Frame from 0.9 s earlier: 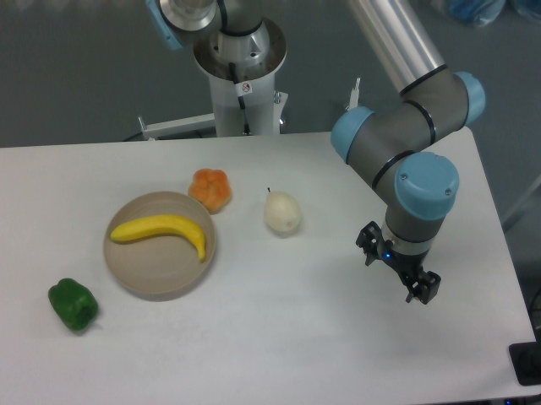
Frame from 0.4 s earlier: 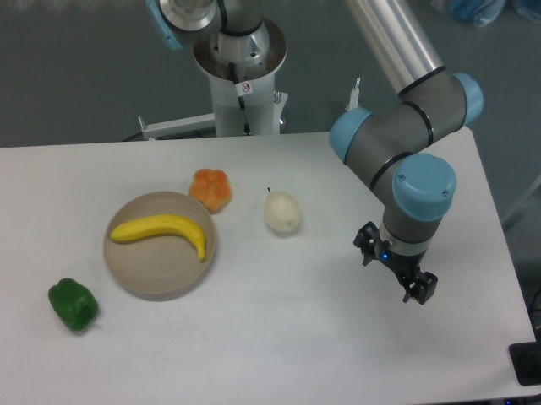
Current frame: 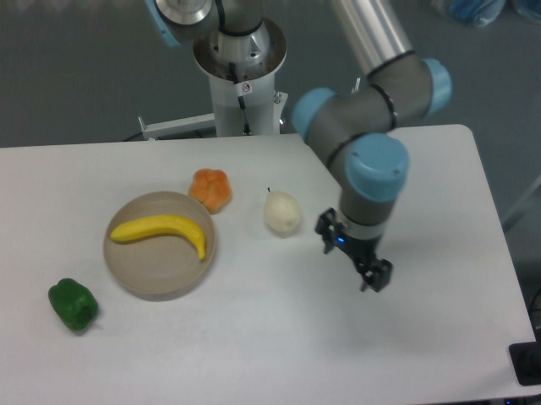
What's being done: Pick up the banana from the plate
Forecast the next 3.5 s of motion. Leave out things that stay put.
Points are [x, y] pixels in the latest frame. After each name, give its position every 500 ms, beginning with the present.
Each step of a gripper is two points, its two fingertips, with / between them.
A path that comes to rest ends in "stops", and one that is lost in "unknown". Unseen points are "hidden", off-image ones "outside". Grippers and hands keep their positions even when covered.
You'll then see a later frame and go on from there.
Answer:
yellow banana: [161, 230] [161, 230] [161, 230] [161, 230] [162, 231] [213, 245] [263, 258] [314, 272]
gripper: [365, 286]/[330, 252] [271, 264]/[249, 226] [199, 244]/[188, 205] [167, 247]/[161, 209] [163, 235]/[160, 220] [162, 229]/[162, 229] [225, 242]/[225, 242] [312, 275]/[312, 275]

